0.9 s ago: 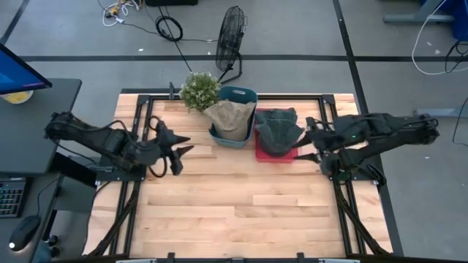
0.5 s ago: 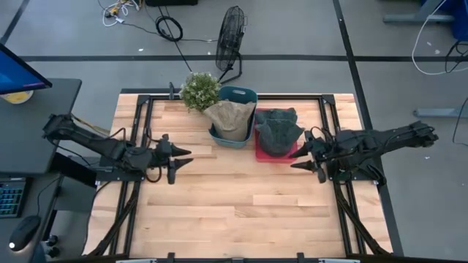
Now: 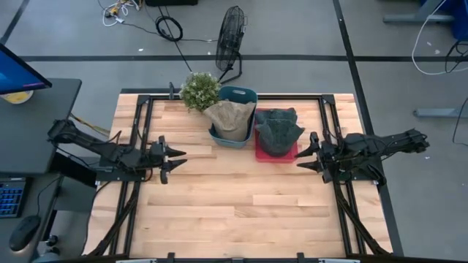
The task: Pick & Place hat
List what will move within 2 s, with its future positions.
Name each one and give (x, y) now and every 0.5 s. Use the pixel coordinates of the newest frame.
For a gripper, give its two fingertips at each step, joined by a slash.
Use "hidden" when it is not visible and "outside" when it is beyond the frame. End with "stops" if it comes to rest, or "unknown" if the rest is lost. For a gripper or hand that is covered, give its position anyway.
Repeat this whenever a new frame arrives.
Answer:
robot's left gripper: (187, 153)/(187, 160) (186, 154)/(186, 161) (186, 158)/(186, 164) (186, 162)/(186, 168) (187, 162)/(186, 169)

